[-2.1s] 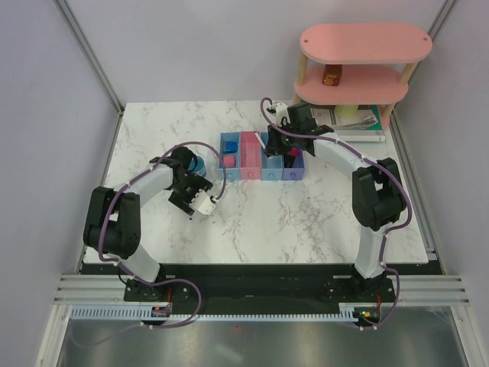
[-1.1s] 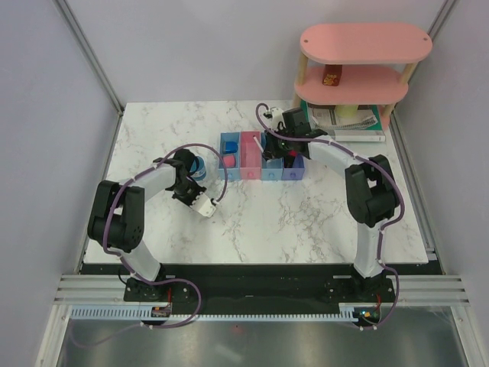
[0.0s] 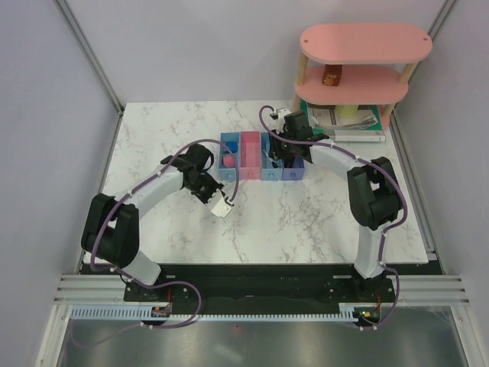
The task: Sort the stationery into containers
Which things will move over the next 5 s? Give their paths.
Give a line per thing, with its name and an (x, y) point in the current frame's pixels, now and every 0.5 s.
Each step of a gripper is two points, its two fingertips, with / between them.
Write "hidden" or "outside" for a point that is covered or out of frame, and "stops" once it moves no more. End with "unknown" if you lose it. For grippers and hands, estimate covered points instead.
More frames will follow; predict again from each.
white pen with blue cap: hidden hidden (273, 153) (277, 148) (271, 150) (264, 159) stops
robot's left gripper: (217, 194)/(217, 194) (243, 157)/(243, 157) (274, 161)/(274, 161) (275, 153)/(275, 153) (269, 154)/(272, 156) (264, 145)/(273, 153) (203, 129)/(211, 151) (189, 148)/(193, 168) (190, 151)/(192, 172) (192, 154)/(194, 174) (194, 160)/(196, 179)
robot's right gripper: (270, 155)/(276, 153) (284, 133)/(293, 130) (312, 147)/(323, 145) (314, 154)/(325, 151) (314, 153)/(324, 150) (314, 151)/(325, 149) (312, 151)/(327, 147) (311, 156)/(333, 147) stops

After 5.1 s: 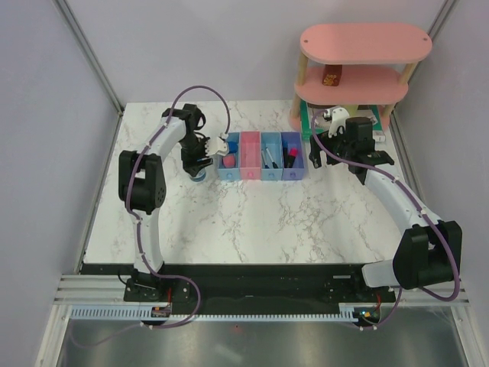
round blue jar: (197, 169) (200, 167) (223, 140) (244, 144) (251, 141) (252, 140) (253, 144) (254, 143) (258, 139) (261, 135) (265, 139)
robot's left gripper: (194, 163)/(195, 176) (197, 160)/(198, 174) (215, 131)/(220, 152) (242, 137)/(247, 159) (246, 129)/(252, 151) (248, 130)/(254, 153) (250, 135)/(256, 157) (250, 133)/(256, 156) (253, 129)/(259, 150) (255, 127)/(261, 148) (262, 130)/(268, 152)
robot's right gripper: (311, 156)/(333, 148) (305, 159)/(326, 151) (279, 158)/(283, 153) (266, 154)/(261, 147) (268, 156)/(262, 147) (268, 150)/(261, 141) (266, 146)/(261, 138) (266, 144)/(261, 137) (268, 140)/(266, 131) (269, 137)/(267, 127) (265, 142)/(260, 133)

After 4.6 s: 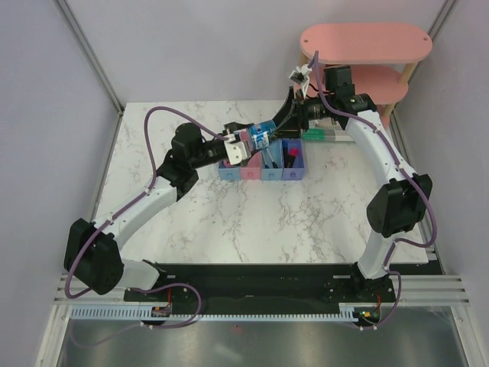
round blue jar: (261, 135) (266, 139) (262, 133) (261, 134) (262, 135) (262, 135) (258, 134) (255, 136) (252, 139) (249, 142) (250, 143)
robot's left gripper: (255, 126)/(261, 148) (262, 130)/(268, 152) (253, 123)/(263, 144) (252, 127)/(261, 147) (255, 123)/(262, 143) (256, 132)/(259, 162) (221, 143)/(229, 173) (184, 144)/(200, 166) (182, 154)/(198, 174) (184, 157)/(200, 177) (184, 157)/(200, 178)
robot's right gripper: (269, 137)/(267, 127) (265, 142)/(260, 133) (267, 140)/(261, 133) (269, 136)/(265, 130) (271, 134)/(268, 126) (270, 137)/(266, 131) (263, 131)/(270, 121) (253, 135)/(262, 121) (246, 148)/(252, 132) (247, 149)/(253, 134) (247, 153)/(253, 138)

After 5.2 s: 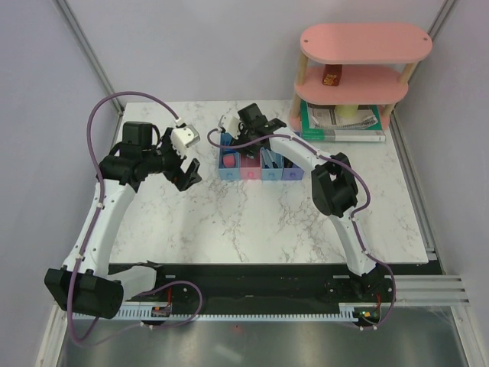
robot's left gripper: (185, 157)/(200, 178) (185, 156)/(201, 176) (184, 154)/(202, 174) (177, 137)/(199, 152) (172, 139)/(196, 152) (166, 144)/(191, 155) (161, 143)/(187, 151) stops
robot's right gripper: (247, 153)/(254, 138) (247, 151)/(255, 134) (249, 147)/(260, 128) (293, 114)/(314, 97) (320, 153)/(344, 137) (337, 146)/(363, 136) (334, 148)/(359, 138) (332, 149)/(357, 138) stops

